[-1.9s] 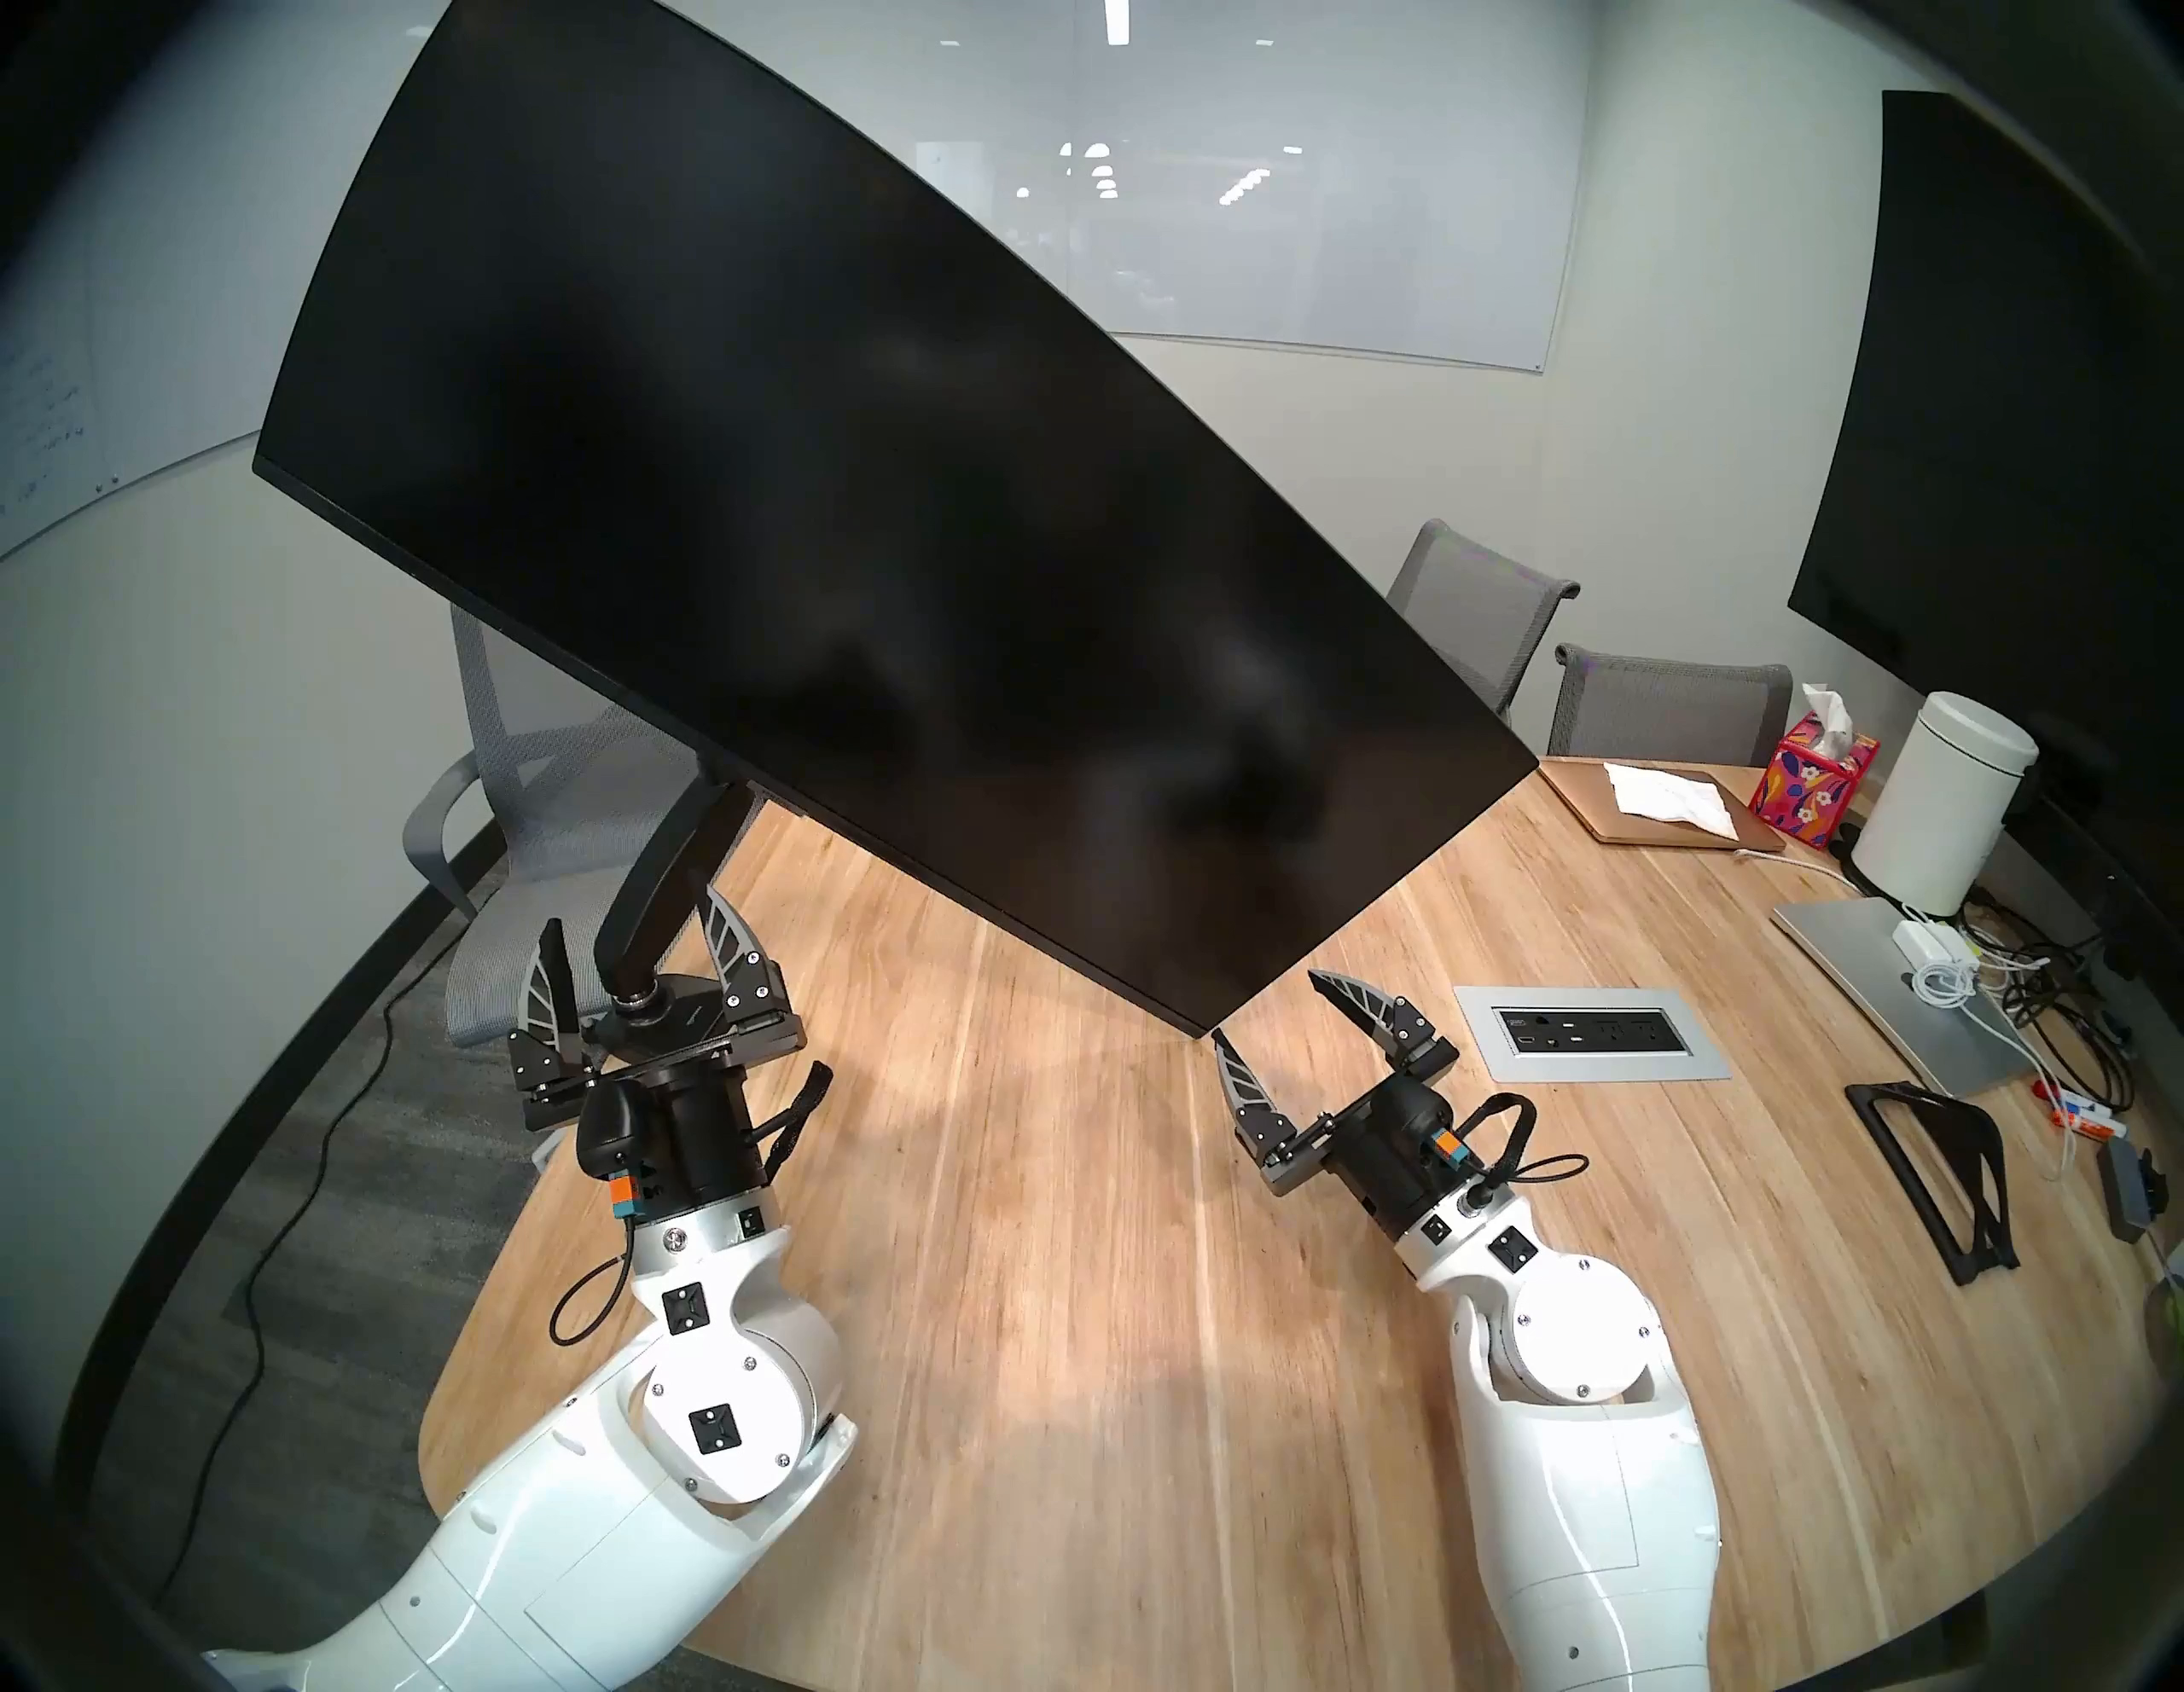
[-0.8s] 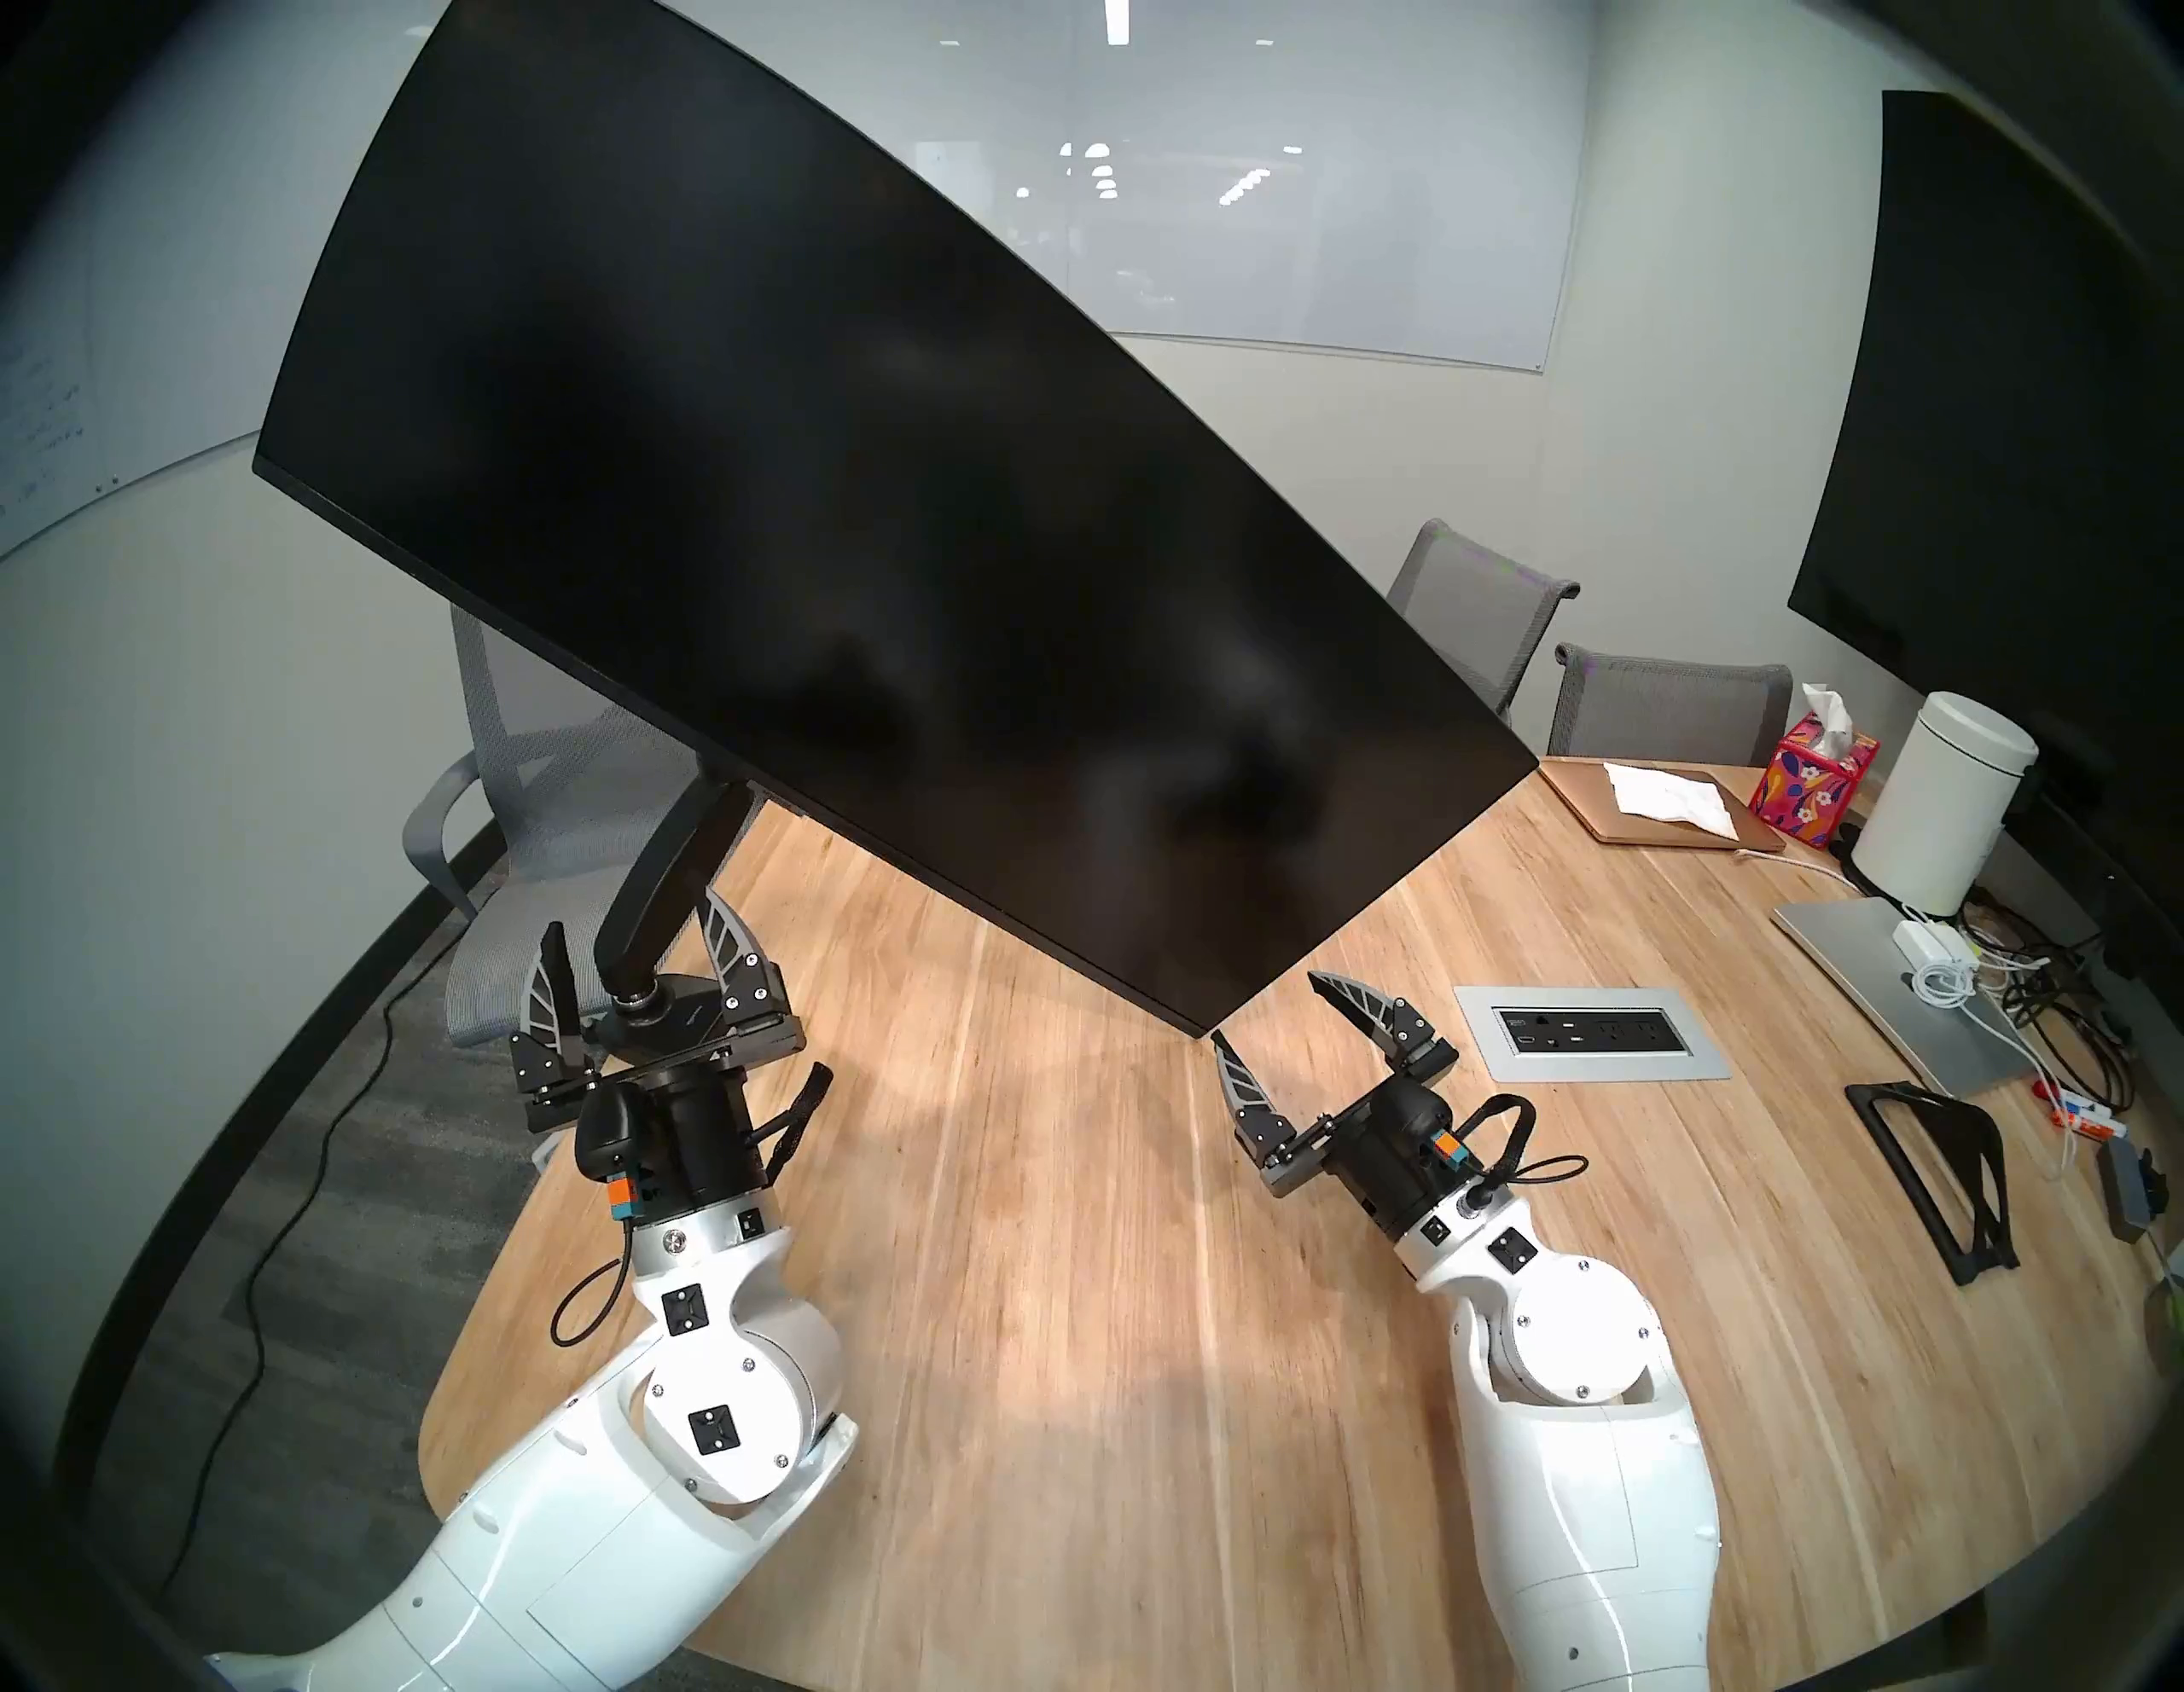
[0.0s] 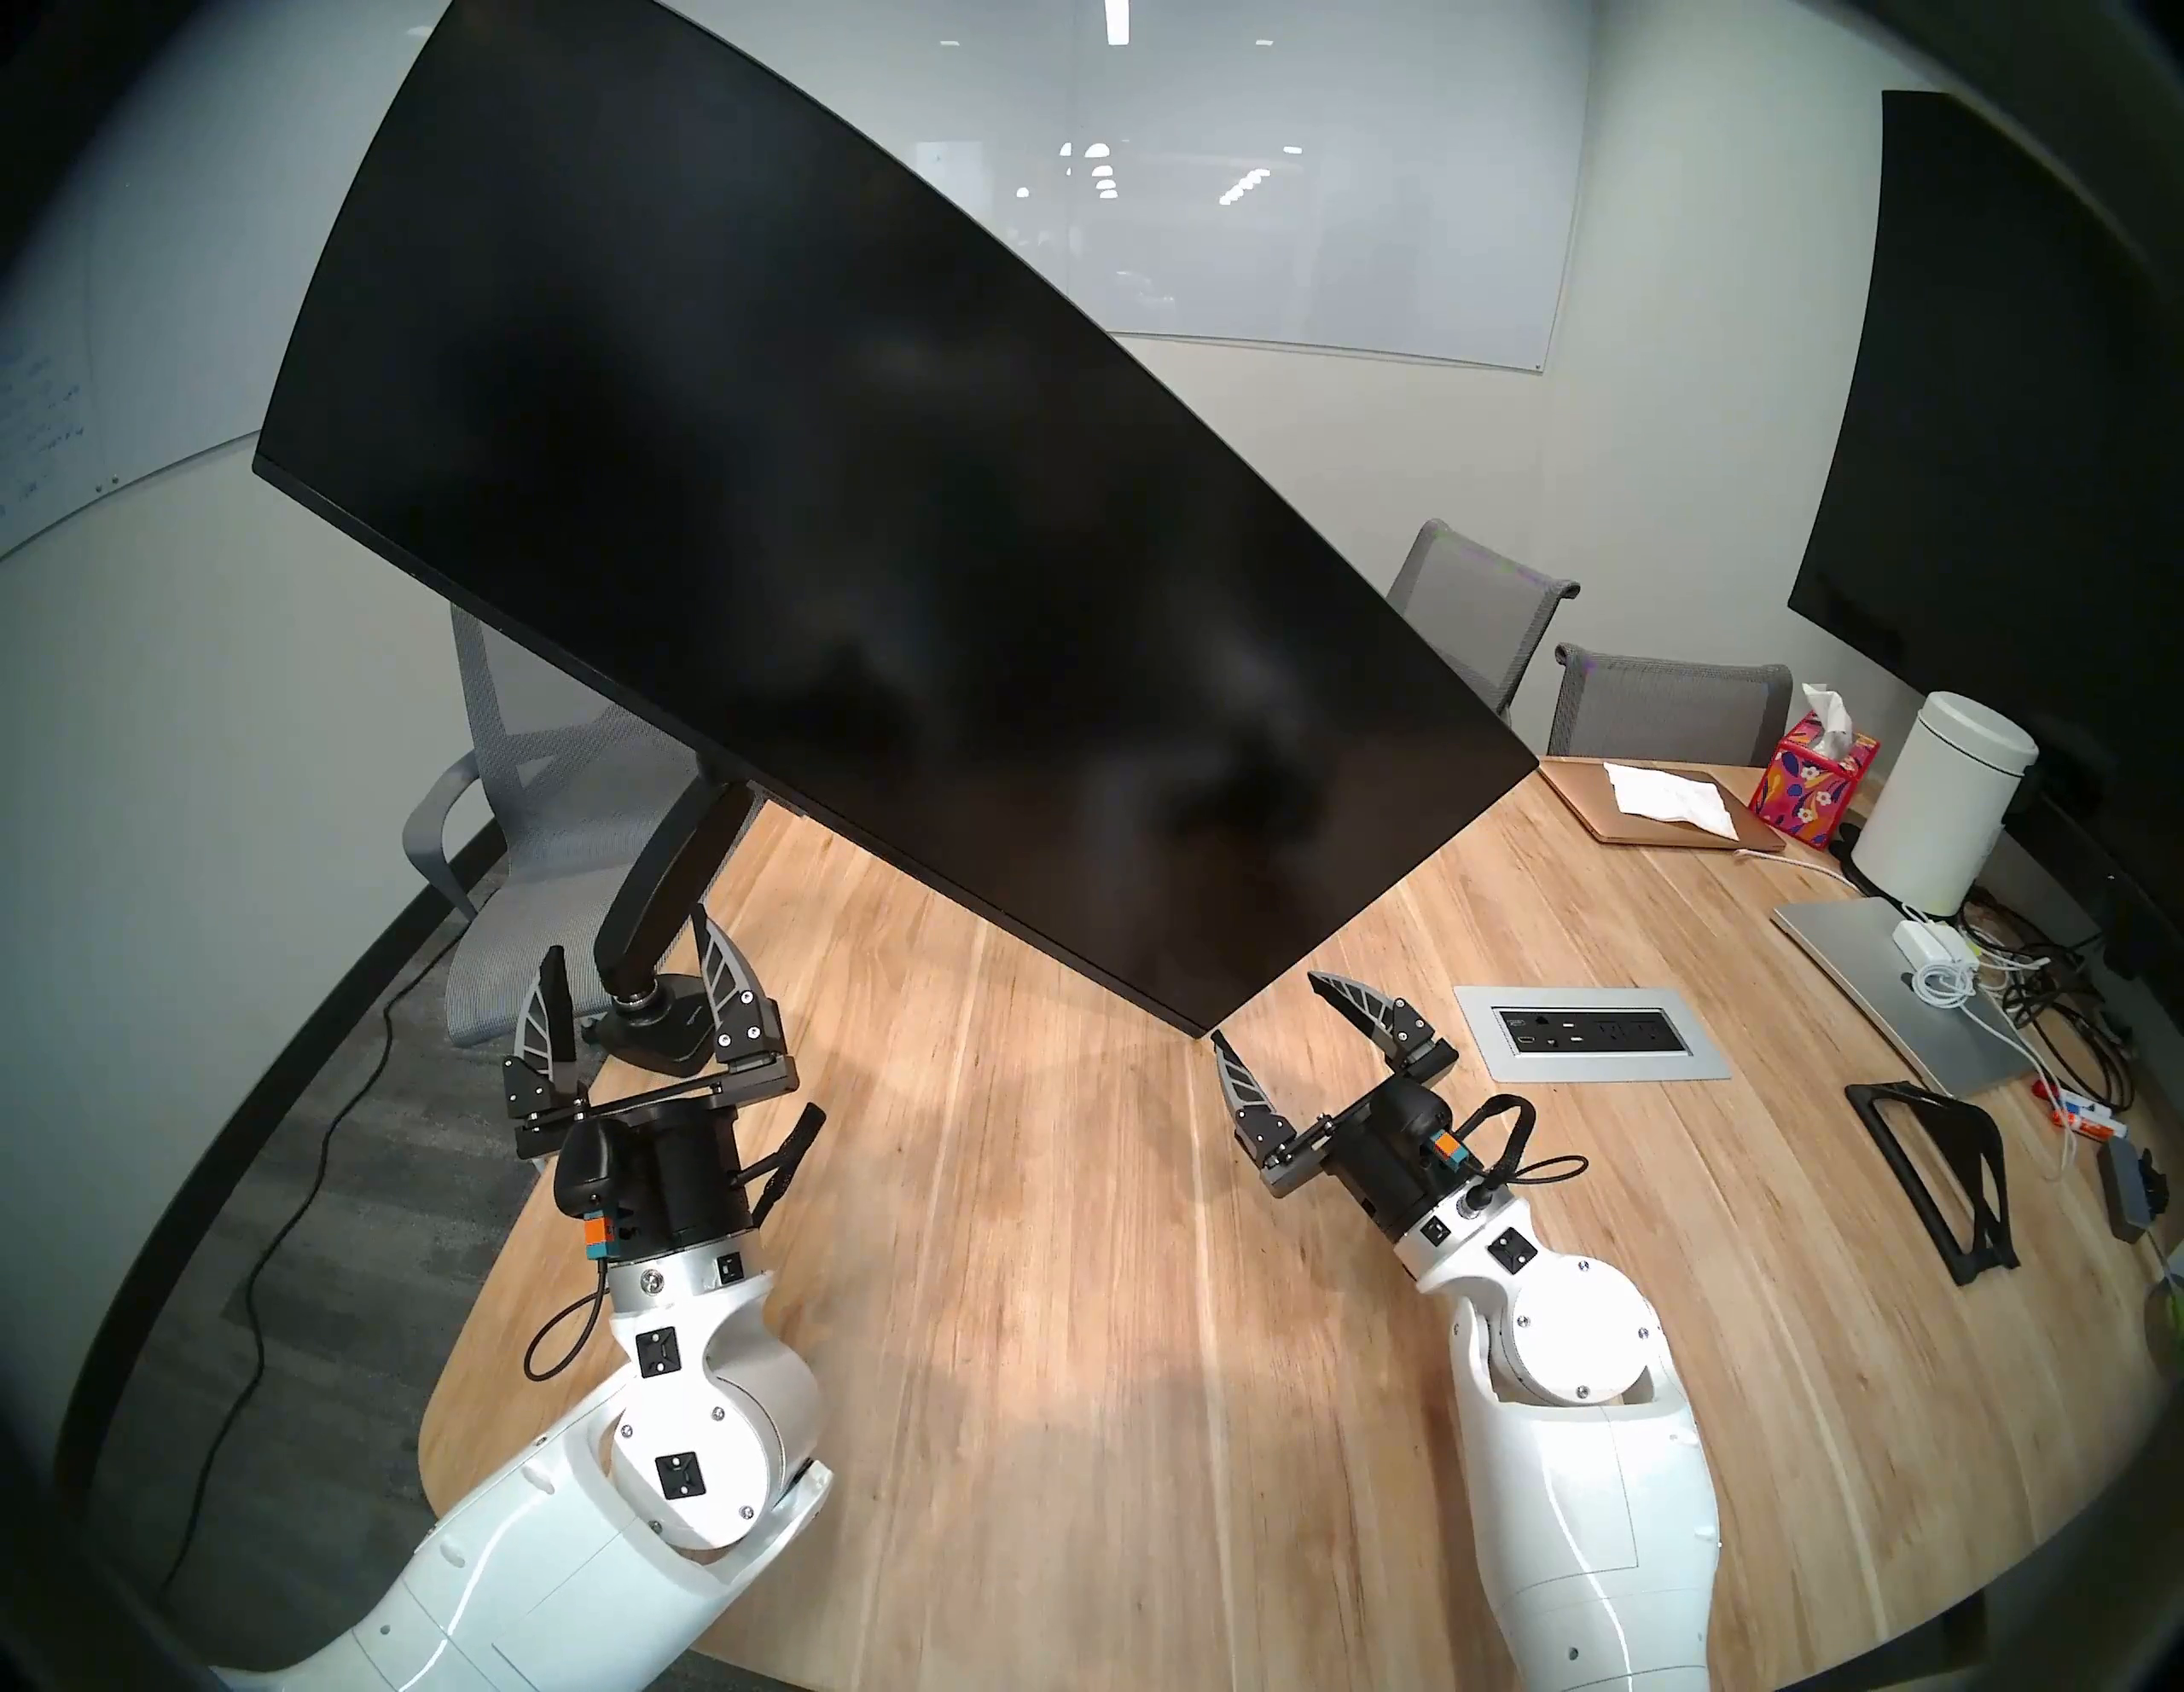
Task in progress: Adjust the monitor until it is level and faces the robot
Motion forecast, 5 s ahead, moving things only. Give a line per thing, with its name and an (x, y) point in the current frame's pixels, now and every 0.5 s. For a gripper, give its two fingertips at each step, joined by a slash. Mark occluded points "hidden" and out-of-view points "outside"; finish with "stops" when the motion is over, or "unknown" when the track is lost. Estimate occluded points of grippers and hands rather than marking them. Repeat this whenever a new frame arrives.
robot's left gripper: (573, 919)/(706, 882) (596, 942)/(730, 917) (608, 972)/(746, 961) (615, 985)/(754, 981) stops
robot's right gripper: (1305, 975)/(1216, 1034) (1305, 975)/(1216, 1035) (1305, 975)/(1216, 1035) (1305, 975)/(1216, 1035) (1306, 976)/(1217, 1036) (1324, 984)/(1241, 1038) (1271, 959)/(1192, 1021) (1265, 955)/(1190, 1016) (1214, 1002)/(1204, 1010) (1181, 1019)/(1178, 1021) (1169, 1016)/(1167, 1018)

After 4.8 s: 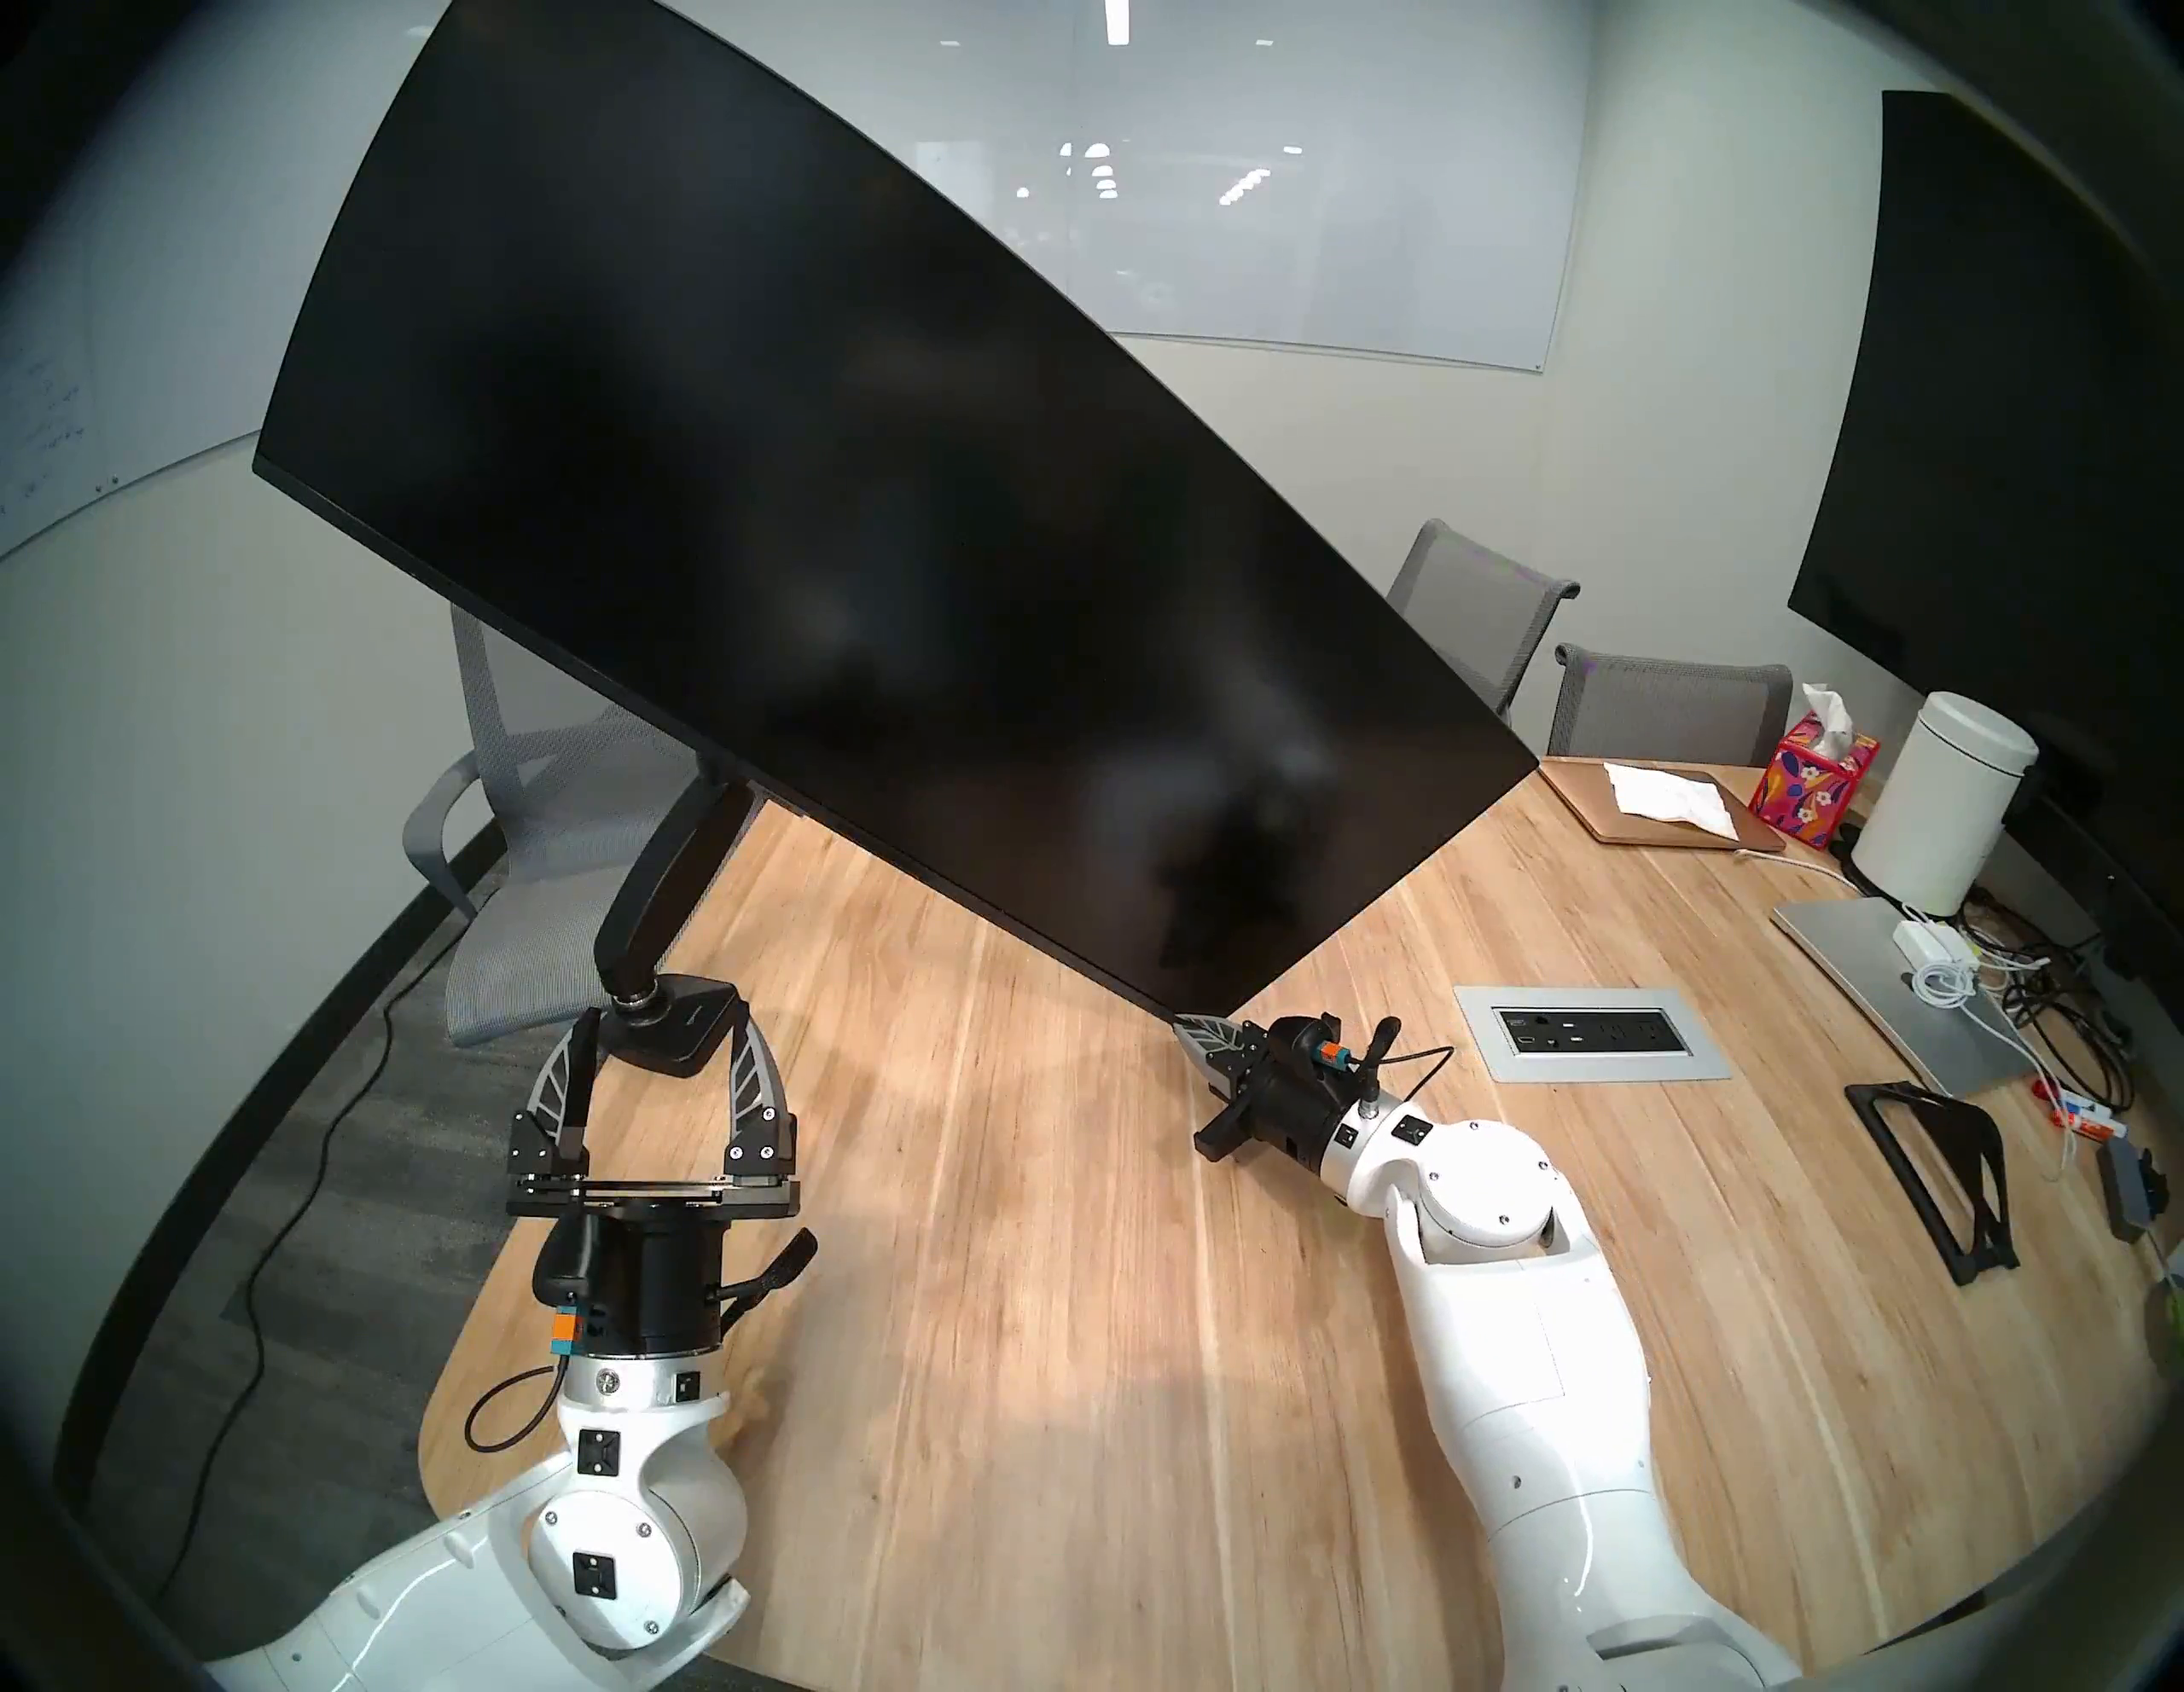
robot's right gripper: (1174, 1020)/(1171, 1022) (1155, 1008)/(1152, 1010) (1113, 992)/(1110, 995) (1110, 998)/(1107, 1000) (1140, 983)/(1138, 985) (1102, 994)/(1100, 996) (1084, 1016)/(1081, 1018) (1102, 1004)/(1099, 1005) (1102, 985)/(1099, 986) (1100, 977)/(1098, 977) (1111, 969)/(1109, 969)

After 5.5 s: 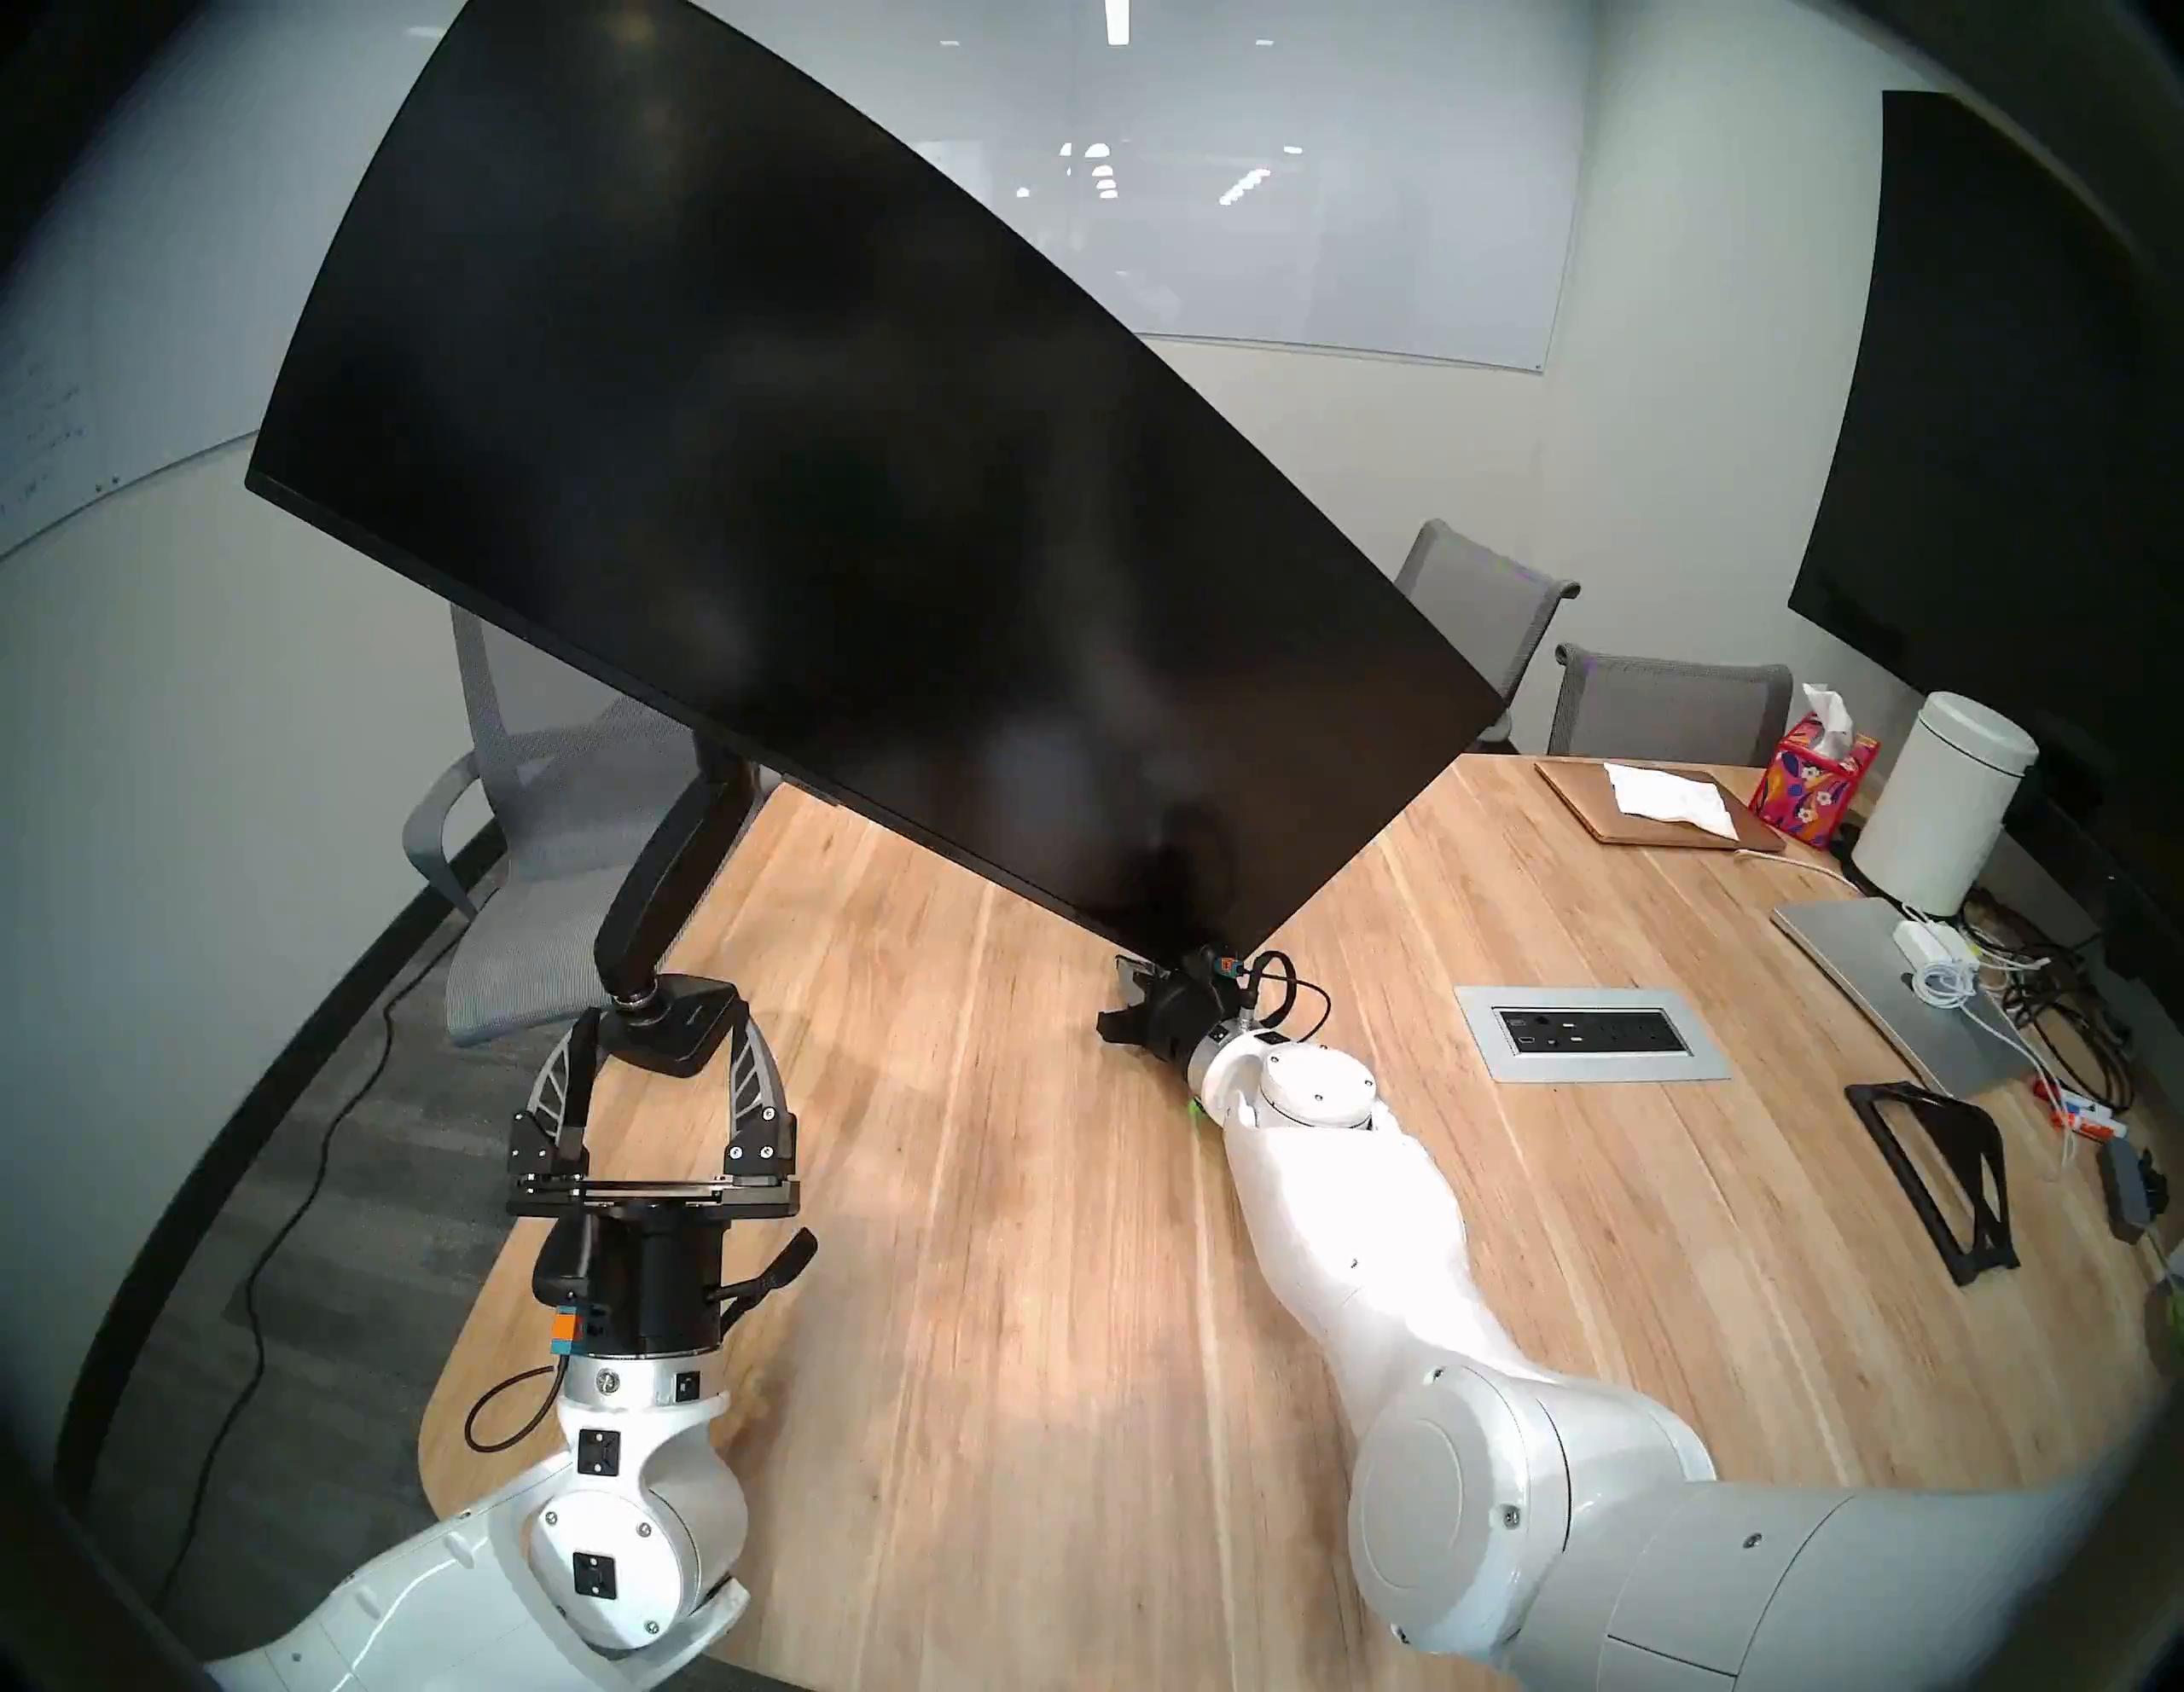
robot's right gripper: (1119, 959)/(1116, 960) (1132, 951)/(1129, 952) (1162, 928)/(1159, 928) (1179, 915)/(1176, 916) (1195, 903)/(1193, 904) (1222, 883)/(1219, 883) (1256, 859)/(1253, 859) (1270, 854)/(1267, 854) (1269, 854)/(1267, 855) (1242, 845)/(1239, 846) (1242, 841)/(1239, 841)

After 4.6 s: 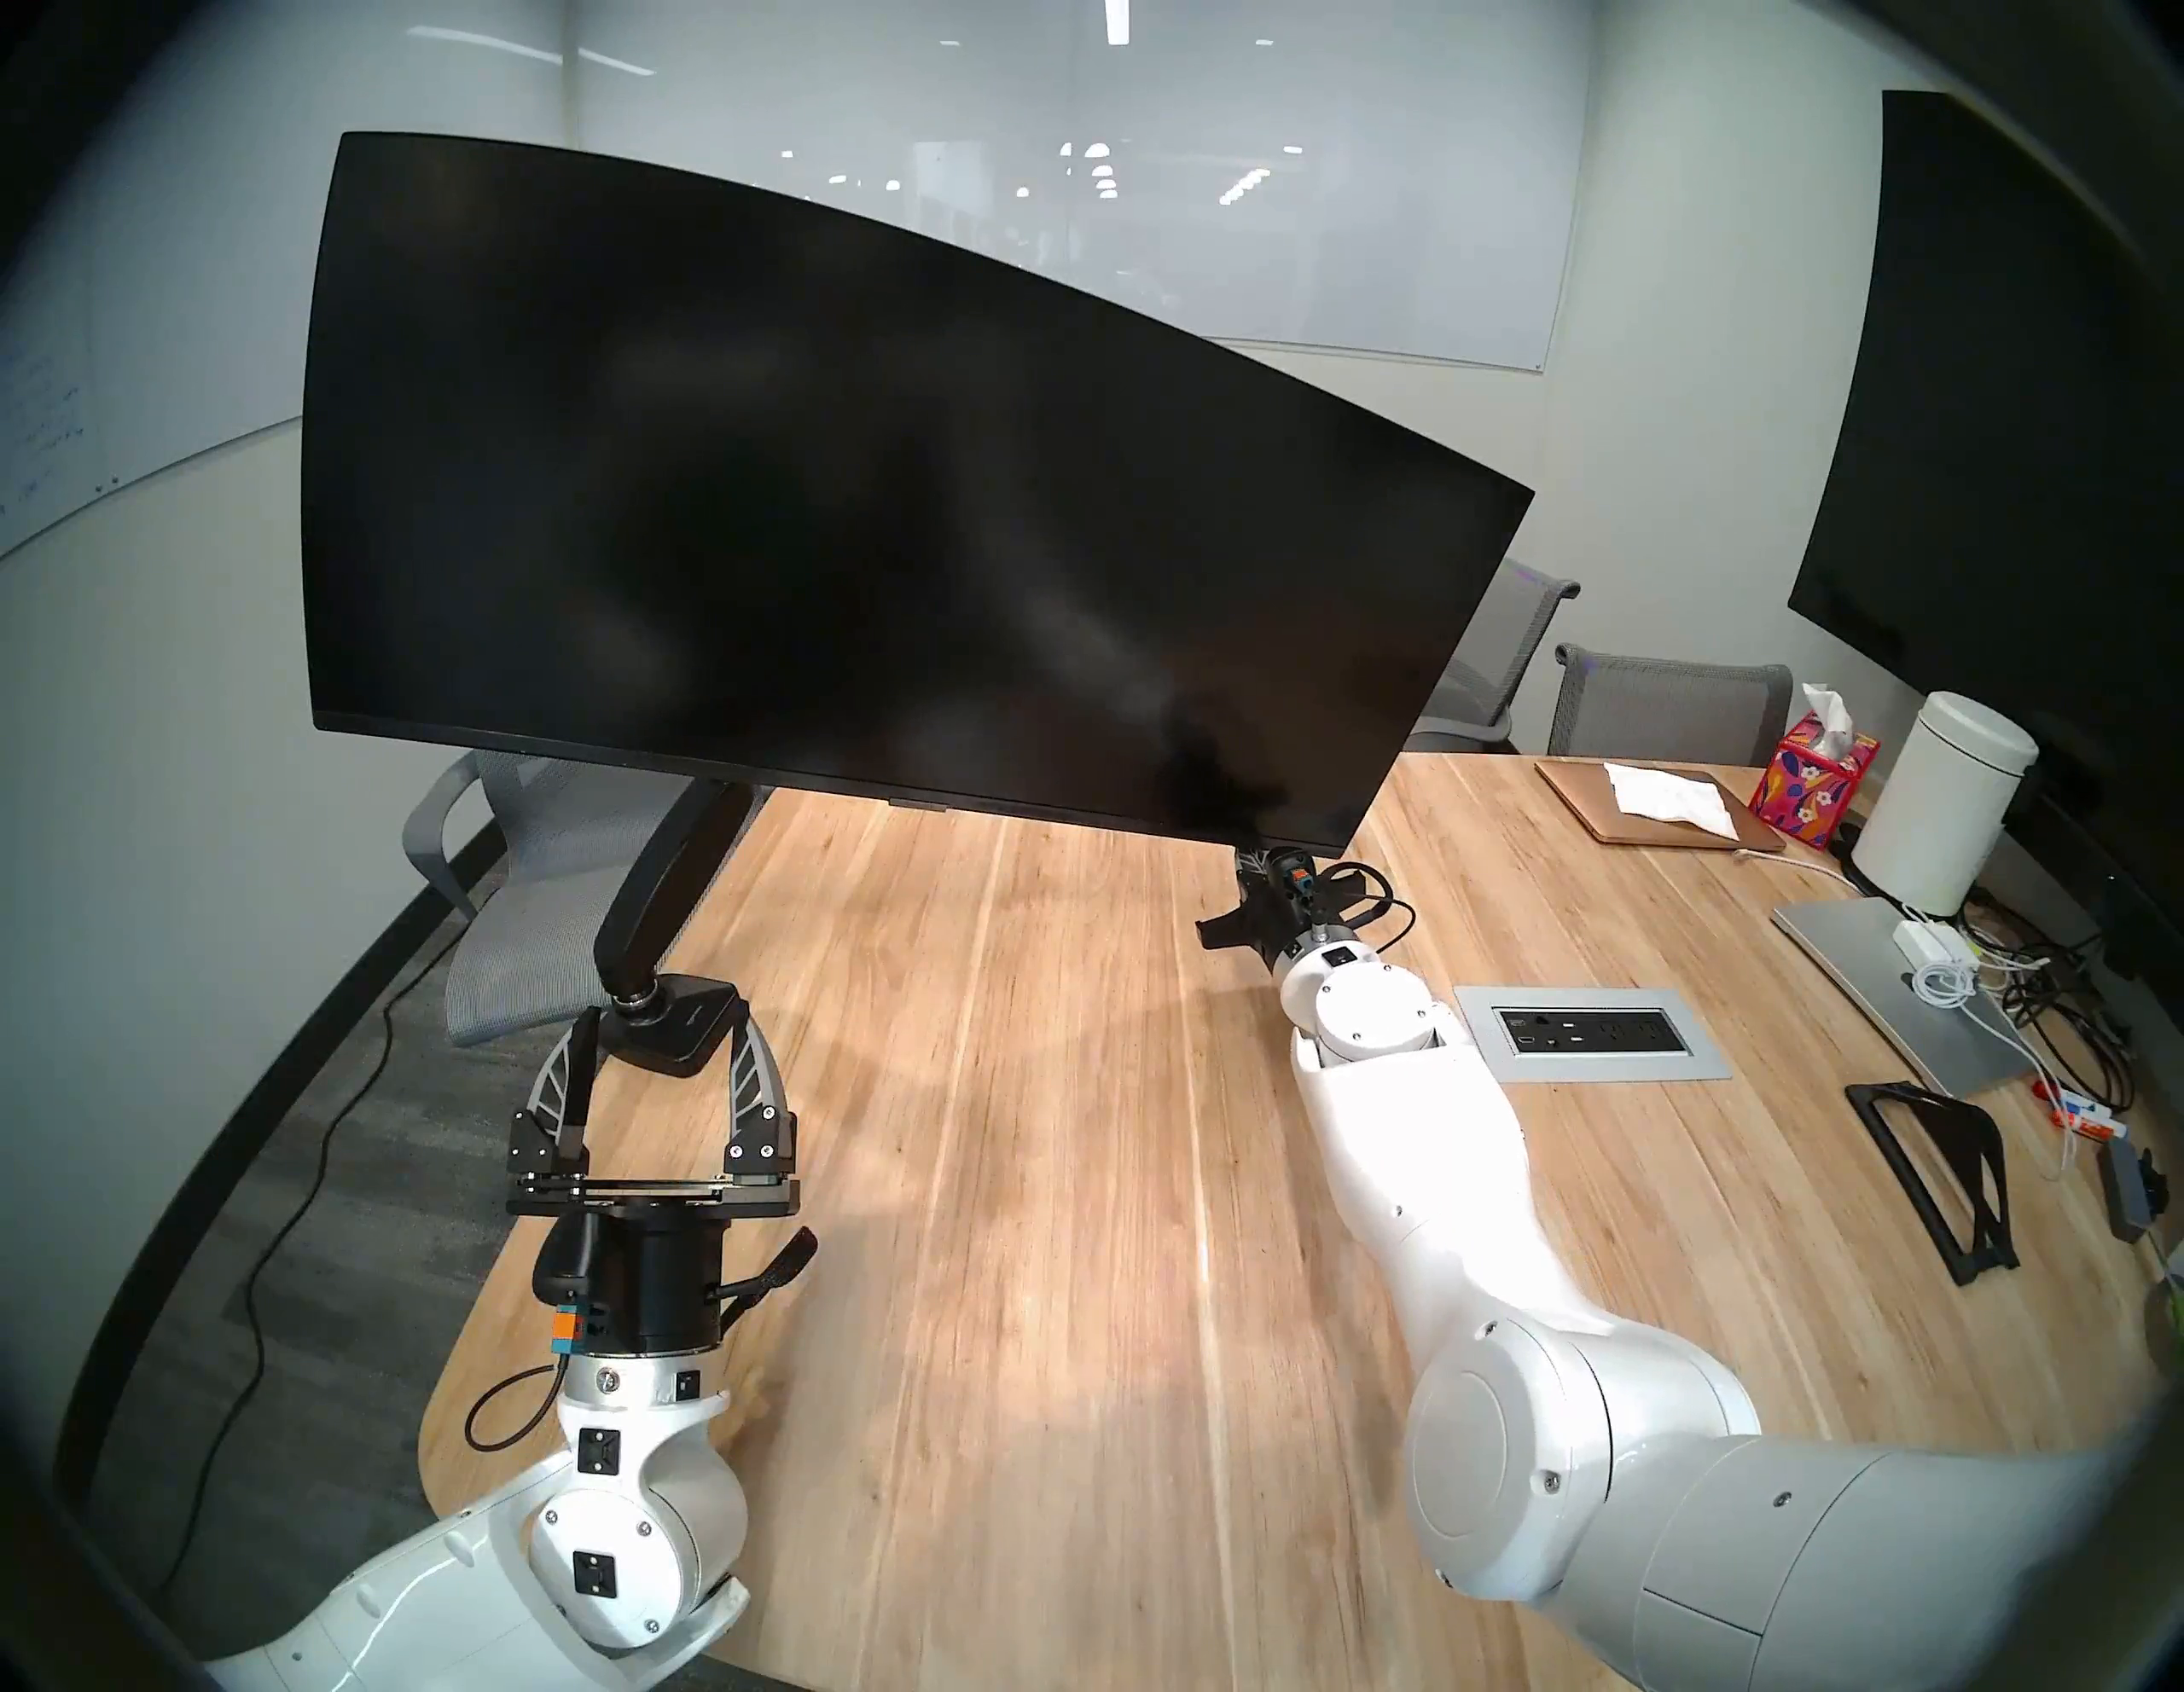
robot's right gripper: (1239, 844)/(1236, 845) (1243, 839)/(1240, 840) (1259, 825)/(1256, 826) (1279, 807)/(1276, 808) (1294, 797)/(1291, 797) (1298, 798)/(1295, 798) (1300, 797)/(1297, 797) (1301, 793)/(1297, 794) (1305, 788)/(1303, 788) (1314, 780)/(1311, 780) (1320, 775)/(1316, 776)

